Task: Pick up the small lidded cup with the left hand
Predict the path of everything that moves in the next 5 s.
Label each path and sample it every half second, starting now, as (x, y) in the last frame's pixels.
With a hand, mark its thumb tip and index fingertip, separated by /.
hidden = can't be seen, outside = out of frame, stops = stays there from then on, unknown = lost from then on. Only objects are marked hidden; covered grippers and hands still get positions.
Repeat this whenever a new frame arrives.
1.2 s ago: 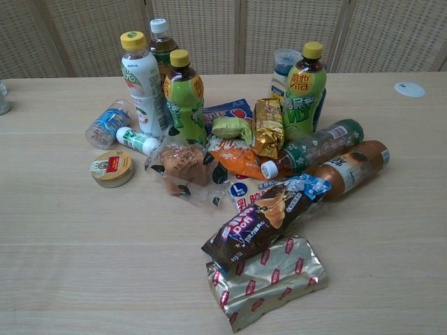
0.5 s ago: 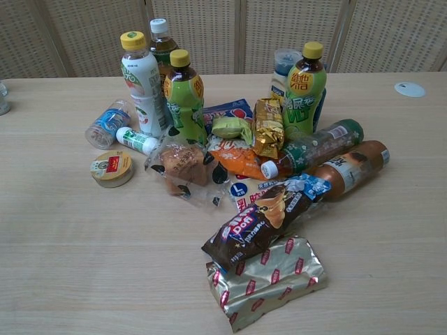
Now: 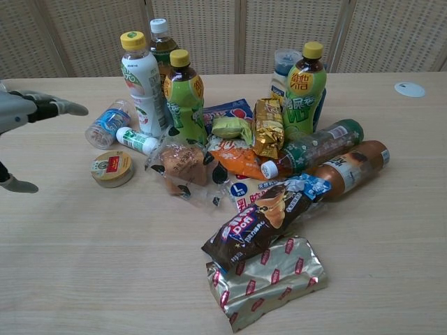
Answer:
small round cup with yellow lid: (112, 169) (112, 169) (112, 169) (115, 171) (105, 179) (105, 179) (104, 180) (96, 185) (85, 190) (85, 190) (82, 192)
left robot hand: (36, 189)/(87, 112) (68, 203)/(114, 137) (84, 209)/(126, 148) (89, 216)/(131, 154) (56, 226)/(109, 164) (92, 206)/(138, 144) (100, 215)/(144, 157) (81, 227)/(126, 172) (60, 221)/(112, 161) (68, 214)/(117, 155) (73, 217)/(107, 172)

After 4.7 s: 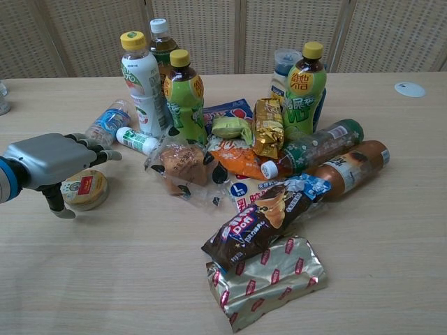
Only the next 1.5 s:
small round cup with yellow lid: (85, 190) (80, 190) (79, 165) (78, 119)
left robot hand: (74, 216)/(121, 156) (73, 214)/(102, 174) (73, 191)/(102, 150) (73, 147)/(103, 101)

